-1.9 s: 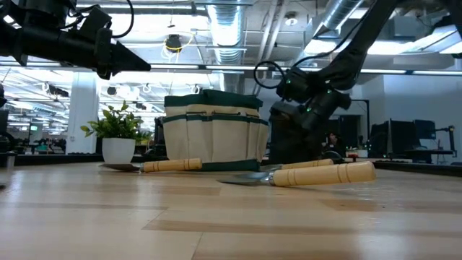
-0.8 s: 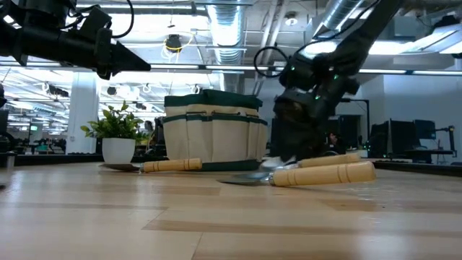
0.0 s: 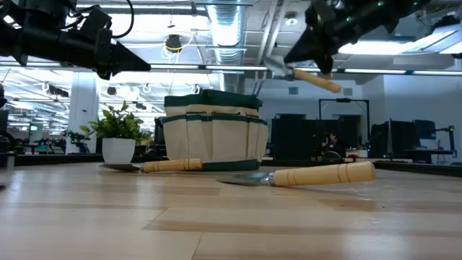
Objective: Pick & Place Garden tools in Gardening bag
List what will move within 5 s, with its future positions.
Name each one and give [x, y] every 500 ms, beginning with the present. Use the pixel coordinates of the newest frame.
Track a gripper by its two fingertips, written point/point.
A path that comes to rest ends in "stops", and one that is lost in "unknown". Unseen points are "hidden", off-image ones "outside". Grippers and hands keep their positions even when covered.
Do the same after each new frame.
wooden-handled hand fork: [302, 75] [286, 83] [269, 102] [258, 82] [254, 93] [251, 104] [251, 114] [253, 119] stops
robot's right gripper: [283, 61]/[283, 61] [277, 64]/[277, 64] [270, 84]/[270, 84] [261, 64]/[261, 64] [258, 73]/[258, 73] [251, 82]/[251, 82] [249, 95]/[249, 95] [248, 100]/[248, 100] [248, 99]/[248, 99] [248, 90]/[254, 91] [256, 82]/[264, 85]

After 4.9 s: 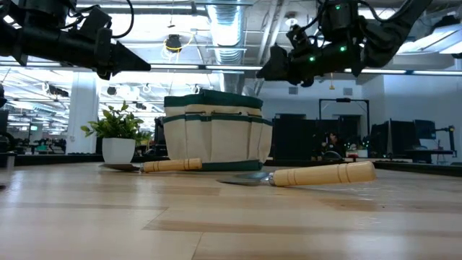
beige and green gardening bag: [217, 131] [217, 131] [217, 131] [217, 131] [217, 131] [217, 131] [217, 131] [217, 131] [217, 131] [217, 131] [228, 132]
robot's right gripper: [256, 75]/[263, 78] [250, 79]/[255, 82] [251, 84]/[256, 87] [251, 85]/[255, 87] [251, 86]/[255, 88] [251, 86]/[255, 89] [251, 85]/[255, 88] [252, 88]/[256, 92] [242, 99]/[246, 102] [243, 89]/[245, 91] [248, 91]/[248, 91]

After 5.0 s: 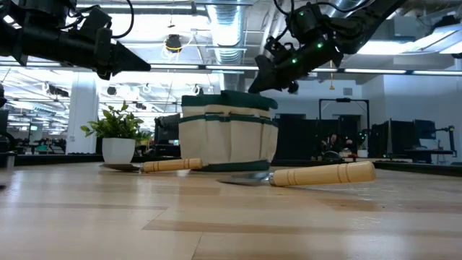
robot's right gripper: [248, 91]/[248, 91] [250, 88]/[250, 88] [255, 98]/[255, 98] [255, 99]/[255, 99] [256, 65]/[263, 69] [288, 59]/[290, 61] [296, 67]/[296, 67] [299, 69]/[299, 69] [304, 64]/[304, 64] [289, 108]/[289, 110] [271, 135]/[273, 147]

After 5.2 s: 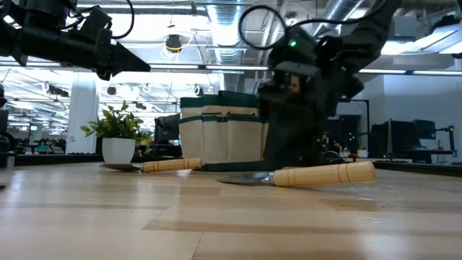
narrow wooden-handled trowel: [298, 176] [298, 176] [287, 163] [276, 151] [265, 139] [257, 117] [250, 94] [244, 80] [242, 78] [240, 101] [238, 106]
robot's right gripper: [264, 158]/[267, 170] [262, 164]/[265, 176] [261, 167]/[263, 176] [259, 172]/[259, 172] [240, 117]/[240, 117] [243, 63]/[243, 63] [255, 36]/[255, 36] [247, 67]/[247, 67] [248, 59]/[248, 59] [243, 83]/[243, 83] [242, 89]/[242, 89]

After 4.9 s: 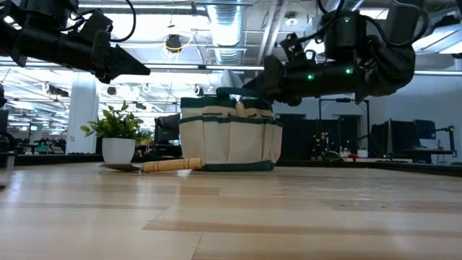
robot's left gripper: [150, 72]/[150, 72] [150, 72]/[150, 72] [150, 72]/[150, 72] [150, 72]/[150, 72] [150, 72]/[150, 72] [150, 72]/[150, 72] [143, 54]/[143, 54] [125, 83]/[125, 83] [113, 100]/[113, 100] [102, 148]/[101, 148] [110, 155]/[103, 159]
robot's right gripper: [242, 89]/[242, 89] [238, 86]/[245, 91] [261, 45]/[268, 53] [285, 69]/[285, 69] [284, 82]/[284, 82] stops

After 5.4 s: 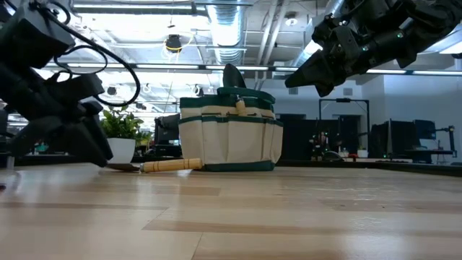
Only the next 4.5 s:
narrow wooden-handled trowel: [238, 103] [238, 103] [236, 104] [227, 107] stops
wide wooden-handled trowel: [151, 166] [151, 165] [152, 159] [149, 156] [150, 143] [165, 110] [185, 86] [184, 97] [181, 99] [178, 102]
robot's left gripper: [112, 157]/[107, 163] [113, 165]/[109, 171] [110, 172]/[110, 173] [105, 168]/[105, 168] [105, 149]/[105, 149] [115, 116]/[115, 116] [140, 87]/[139, 87] [143, 89]/[143, 89] [142, 88]/[142, 88] [140, 92]/[139, 92]
robot's right gripper: [284, 83]/[284, 83] [284, 83]/[284, 83] [284, 83]/[284, 83] [284, 83]/[284, 83] [285, 83]/[285, 83] [285, 75]/[285, 75] [286, 74]/[286, 74] [260, 56]/[260, 56] [199, 63]/[199, 65] [166, 69]/[167, 74]

